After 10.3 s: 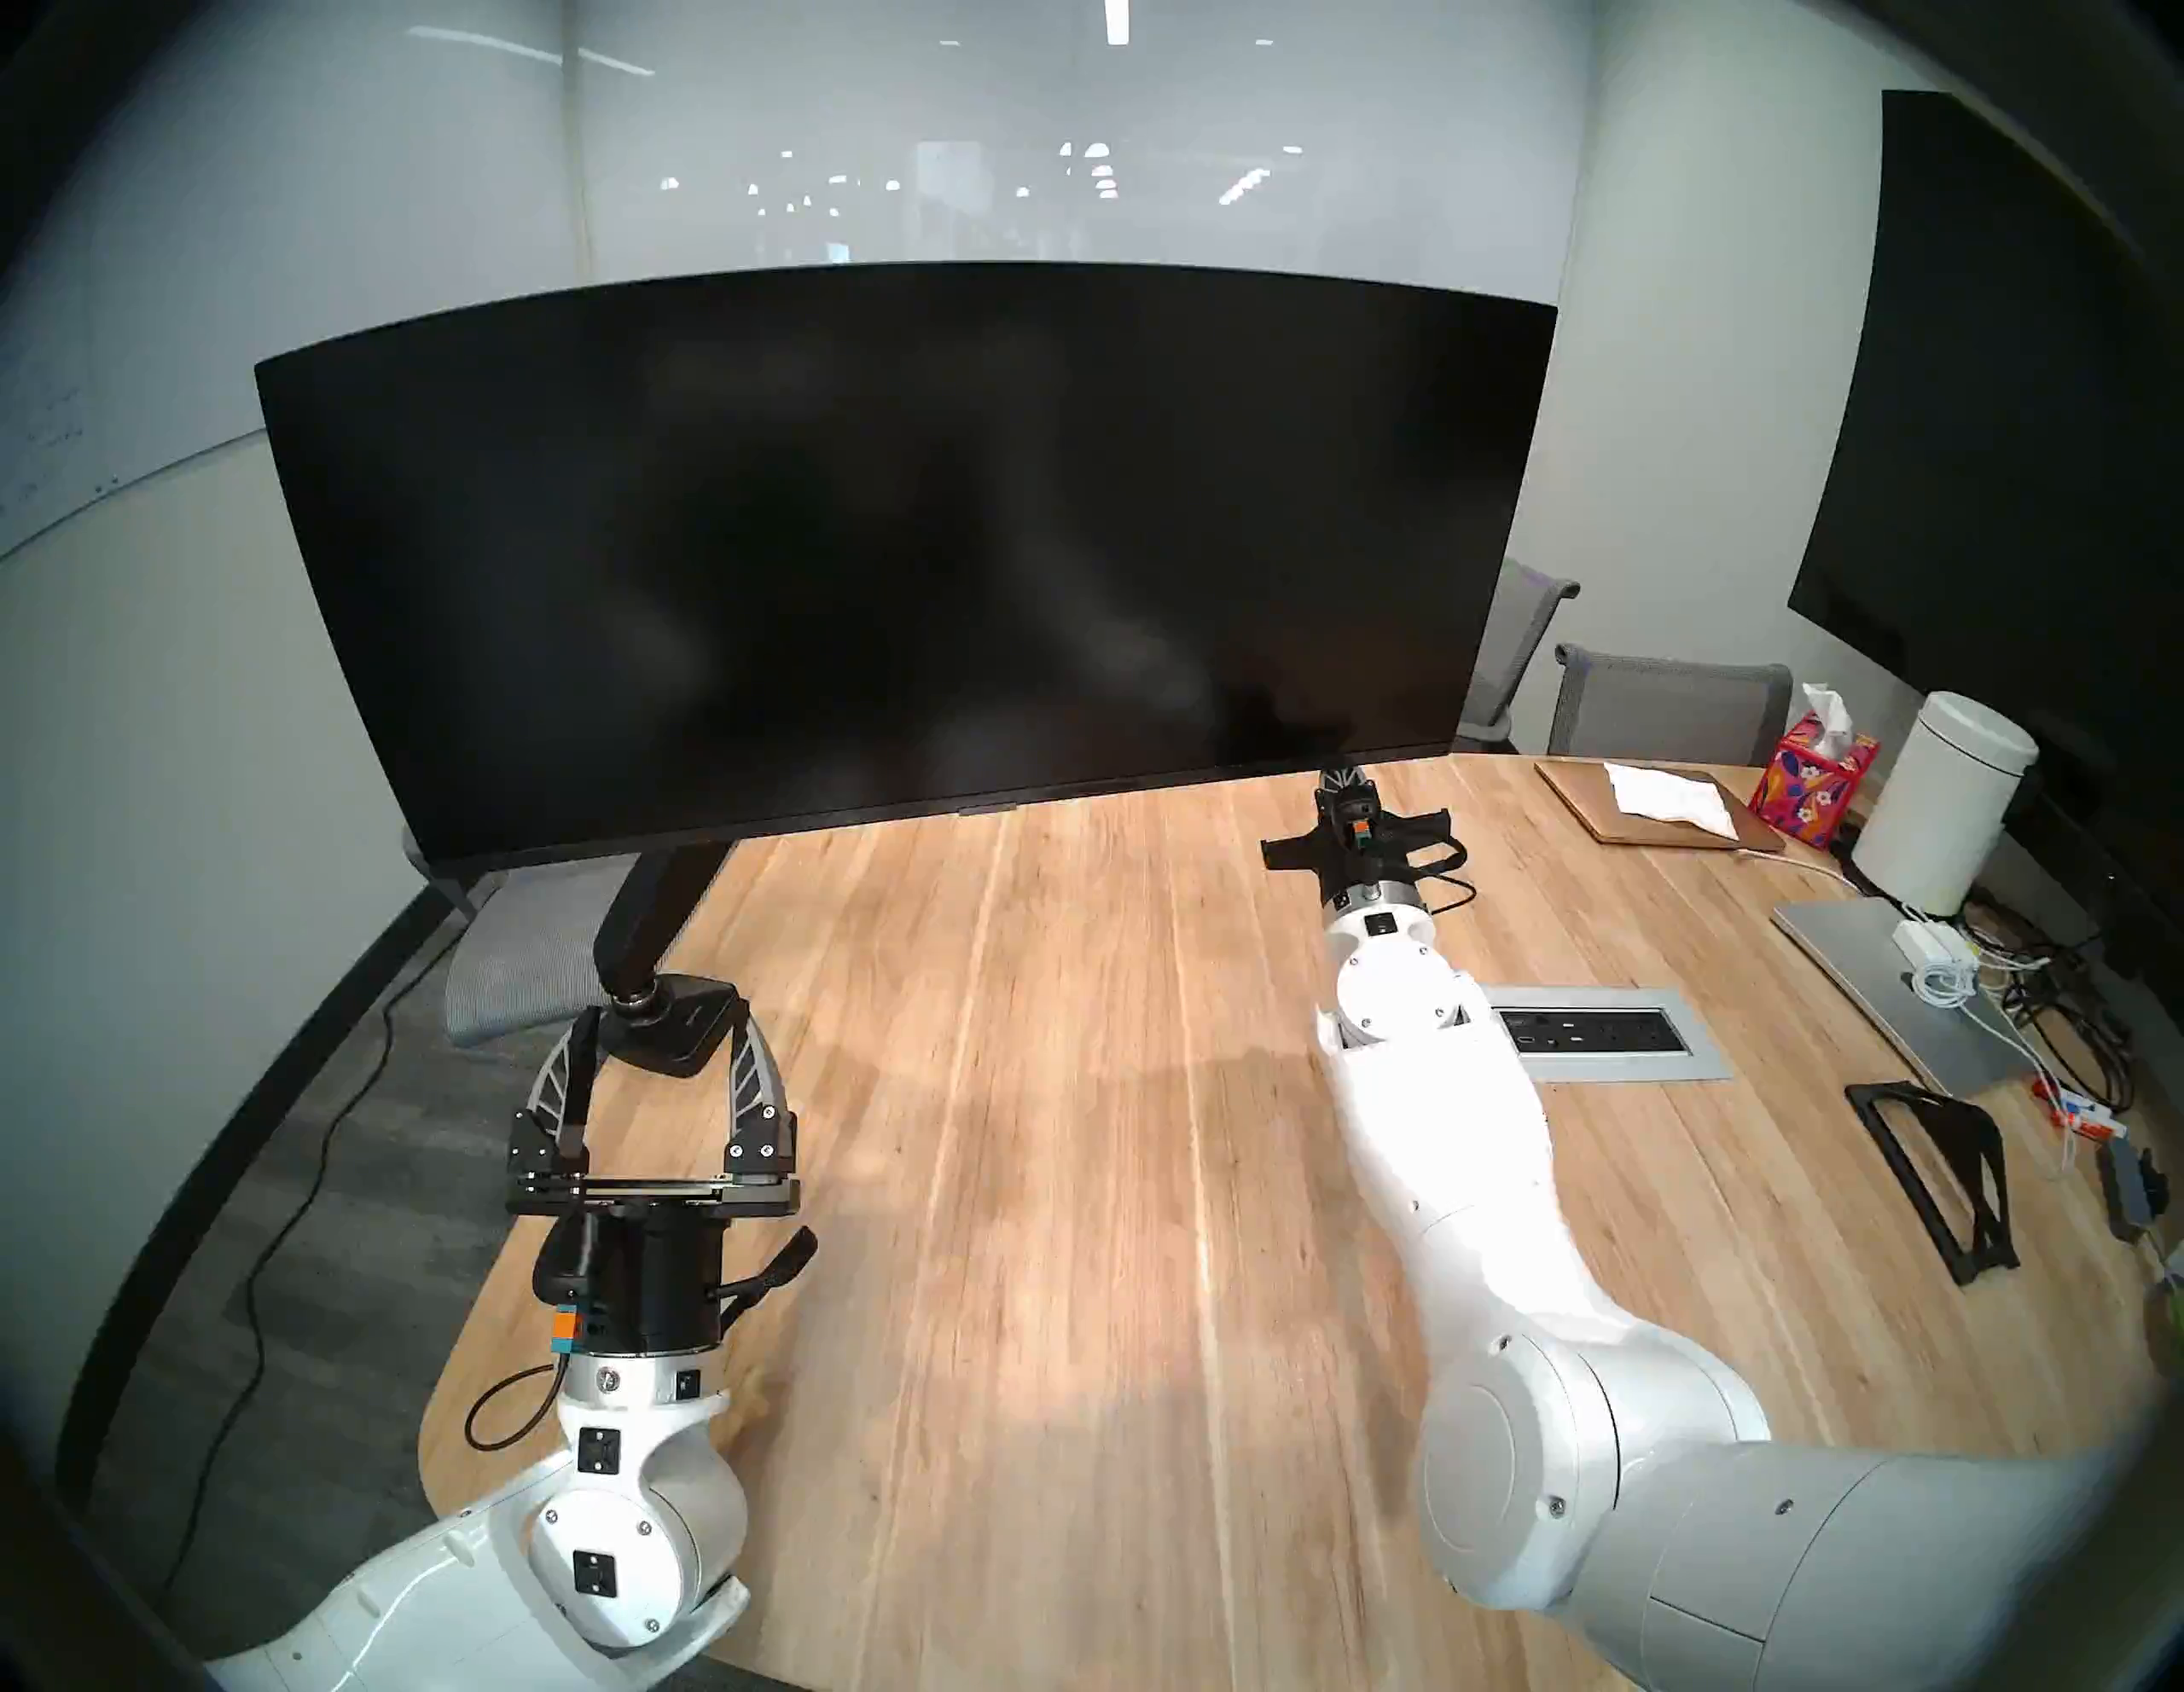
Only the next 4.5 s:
robot's right gripper: (1333, 750)/(1330, 750) (1331, 752)/(1328, 753) (1327, 755)/(1324, 756) (1324, 760)/(1321, 761) (1324, 767)/(1320, 768) (1320, 786)/(1317, 787) (1320, 802)/(1317, 803) (1342, 821)/(1339, 822) (1339, 846)/(1335, 847) (1329, 874)/(1325, 876)

